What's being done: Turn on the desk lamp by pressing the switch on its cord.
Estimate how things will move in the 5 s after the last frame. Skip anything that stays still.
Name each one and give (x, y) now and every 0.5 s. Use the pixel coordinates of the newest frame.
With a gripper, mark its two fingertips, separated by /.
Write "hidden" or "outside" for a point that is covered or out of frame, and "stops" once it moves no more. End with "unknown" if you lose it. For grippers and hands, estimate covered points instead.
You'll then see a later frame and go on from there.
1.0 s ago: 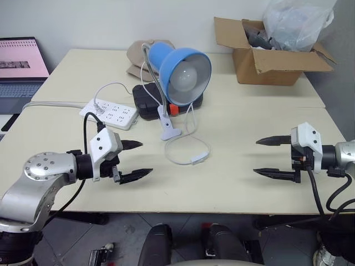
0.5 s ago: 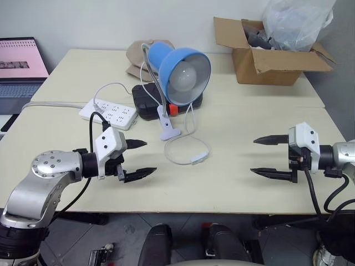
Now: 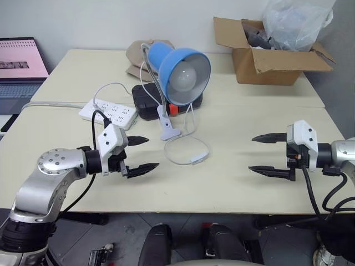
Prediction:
white inline cord switch: (200, 158) (200, 158) (200, 158) (200, 158) (201, 158) (192, 157) (192, 158) stops
left gripper: (149, 140)/(160, 163) (172, 144)/(180, 167) (192, 149)/(197, 172) (196, 155)/(199, 167) (195, 157)/(197, 163) (186, 154)/(187, 162) stops
right gripper: (251, 140)/(248, 167) (246, 140)/(240, 166) (245, 147)/(238, 173) (243, 150)/(237, 176) (243, 146)/(236, 173) (225, 134)/(218, 162) (196, 146)/(191, 171) (194, 148)/(189, 169) (193, 152)/(190, 165) (193, 152)/(191, 167) (194, 151)/(192, 170)

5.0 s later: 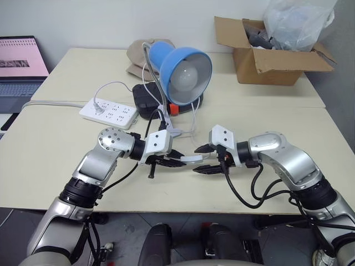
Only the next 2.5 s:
right gripper: (194, 151)/(192, 170) (194, 151)/(192, 169) (192, 154)/(191, 165) (193, 157)/(192, 166) (199, 153)/(198, 169) (216, 147)/(214, 173)

